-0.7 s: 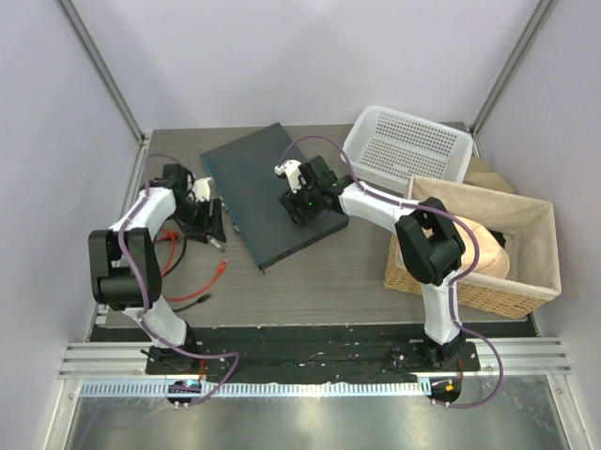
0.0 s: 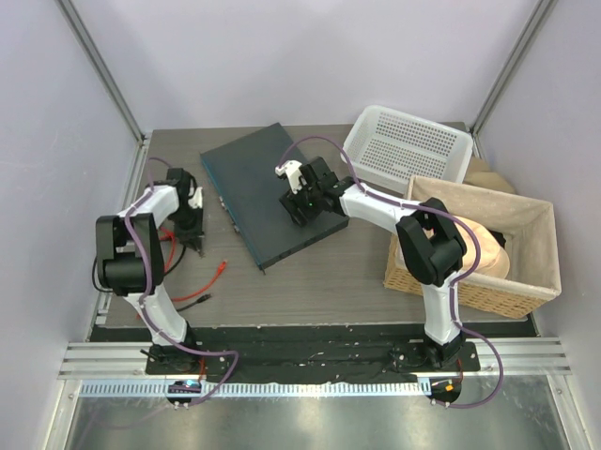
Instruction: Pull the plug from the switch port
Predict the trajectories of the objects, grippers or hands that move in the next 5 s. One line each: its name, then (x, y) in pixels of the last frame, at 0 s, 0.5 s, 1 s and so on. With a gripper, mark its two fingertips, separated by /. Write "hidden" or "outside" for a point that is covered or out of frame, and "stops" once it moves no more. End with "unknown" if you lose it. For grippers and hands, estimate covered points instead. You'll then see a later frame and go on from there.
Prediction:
robot's left gripper: (197, 249)/(200, 249) (189, 225)/(203, 224) (200, 205)/(212, 199) (207, 207)/(213, 198) (214, 205)/(218, 196) (216, 204)/(219, 194) (218, 204)/(221, 194) (225, 203)/(226, 195) (220, 205)/(220, 200) (207, 211)/(210, 204) (210, 209)/(213, 200)
robot's right gripper: (294, 222)/(308, 207) (294, 221)/(308, 207) (299, 222)/(313, 208) (305, 225)/(320, 210) stops

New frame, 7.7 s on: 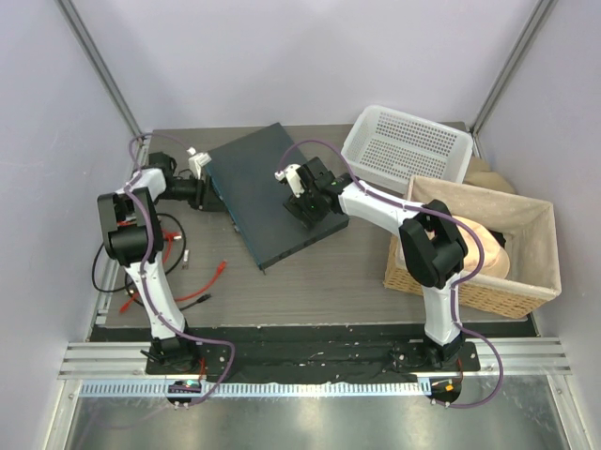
robot's left gripper: (224, 208)/(229, 210) (218, 239)/(224, 242) (203, 209)/(214, 213) (215, 199)/(225, 205) (214, 210)/(223, 219) (214, 205)/(221, 214) (216, 203)/(222, 212) (220, 204)/(225, 212) (222, 205)/(225, 210) (222, 208)/(222, 208) (216, 211)/(221, 219)

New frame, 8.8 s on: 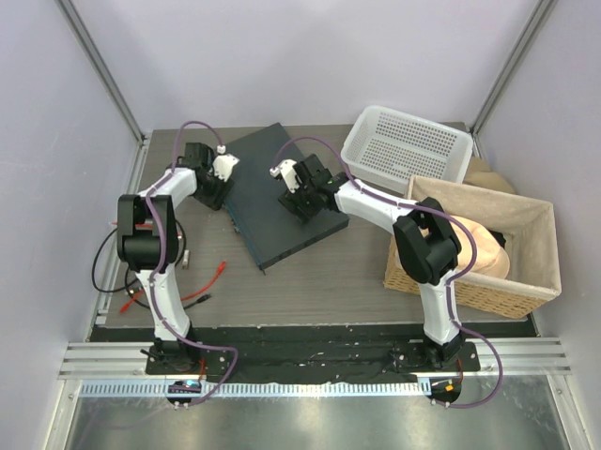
robot's left gripper: (211, 201)/(221, 207) (189, 196)/(204, 200) (209, 194)/(222, 204) (206, 207)/(219, 218) (213, 198)/(222, 210) (216, 198)/(225, 210) (205, 196)/(219, 205) (196, 191)/(211, 199) (212, 207)/(219, 217) (216, 208)/(222, 220) (220, 202)/(225, 213)

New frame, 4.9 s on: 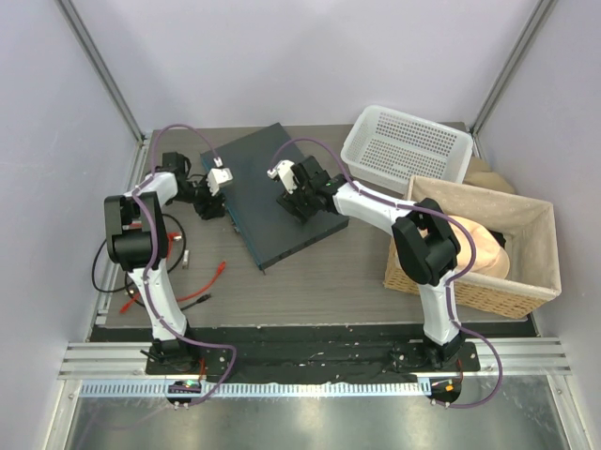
robot's left gripper: (220, 203)/(225, 215) (222, 202)/(226, 209) (223, 206)/(224, 209) (207, 208)/(207, 208) (195, 194)/(203, 198) (200, 208)/(206, 190) (221, 204)/(227, 188) (226, 201)/(230, 186) (224, 198)/(220, 183) (222, 200)/(231, 186) (229, 202)/(238, 190)

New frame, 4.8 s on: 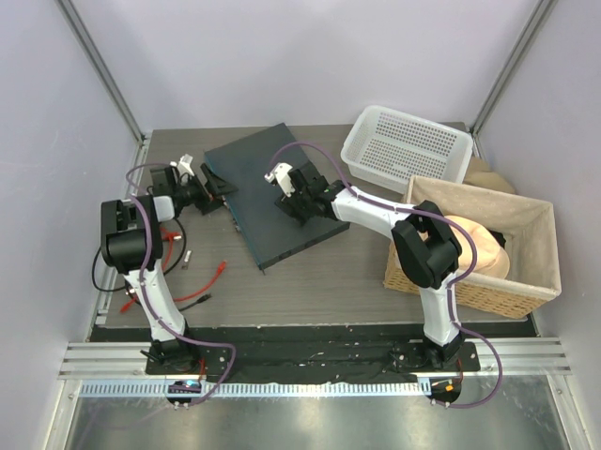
robot's left gripper: (226, 202)/(238, 189) (228, 201)/(240, 199) (232, 212)/(237, 229) (223, 231)/(224, 251) (210, 220)/(224, 239) (216, 208)/(226, 223) (228, 206)/(238, 222) (229, 210)/(238, 224) (226, 202)/(233, 216) (226, 205)/(235, 219) (227, 210)/(235, 219)

